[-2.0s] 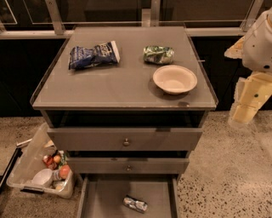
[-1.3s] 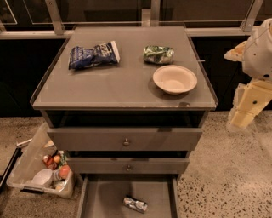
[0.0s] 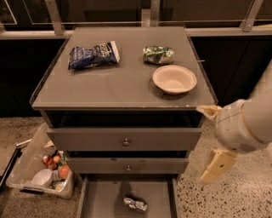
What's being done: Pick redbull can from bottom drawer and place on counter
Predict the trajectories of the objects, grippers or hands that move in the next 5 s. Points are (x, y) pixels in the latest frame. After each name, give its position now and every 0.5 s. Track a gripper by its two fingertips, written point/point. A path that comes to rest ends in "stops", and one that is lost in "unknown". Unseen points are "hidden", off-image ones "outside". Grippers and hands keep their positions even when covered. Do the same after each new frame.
robot gripper: (197, 108)/(203, 181) (193, 118)/(195, 188) (185, 129)/(186, 193) (176, 141)/(174, 200) (173, 149)/(171, 204) (173, 158)/(169, 211) (169, 162)/(165, 215) (164, 169)/(160, 216) (161, 176)/(156, 216) (157, 182)/(153, 216) (156, 185)/(151, 216)

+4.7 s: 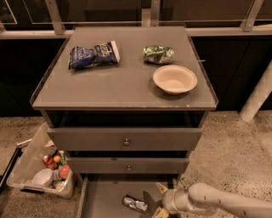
robot gripper: (156, 184)/(152, 216) (155, 186)/(150, 216) (153, 188)/(147, 216) (150, 190)/(144, 216) (147, 190)/(140, 216) (143, 190)/(136, 216) (142, 190)/(133, 216) (139, 194)/(131, 215) (137, 198)/(132, 211) (137, 198)/(131, 211) (138, 196)/(133, 210)

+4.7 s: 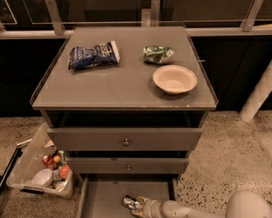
silver and blue Red Bull can: (133, 204) (136, 202) (138, 199) (141, 195) (146, 190) (151, 185) (152, 180) (154, 176) (154, 172) (154, 168) (151, 161)
robot gripper: (136, 198)/(131, 212) (139, 195)/(134, 209) (141, 192)/(136, 207) (144, 188)/(140, 203) (149, 182)/(145, 197) (153, 177)/(149, 192) (155, 172)/(151, 188) (156, 168)/(152, 184) (156, 163)/(153, 181) (155, 159)/(154, 179) (152, 151)/(152, 173)

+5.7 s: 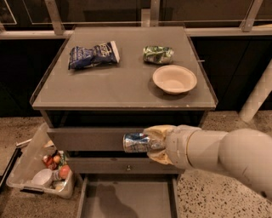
silver and blue Red Bull can: (144, 143) (160, 124) (164, 119) (157, 113) (142, 99) (127, 85) (119, 75) (119, 69) stops
robot gripper: (144, 131)/(148, 154) (159, 113)/(160, 136) (162, 108)/(162, 131) (156, 102)/(156, 126) (141, 88)/(144, 111) (127, 73)/(131, 97) (119, 65)/(122, 86) (122, 59)/(121, 80) stops

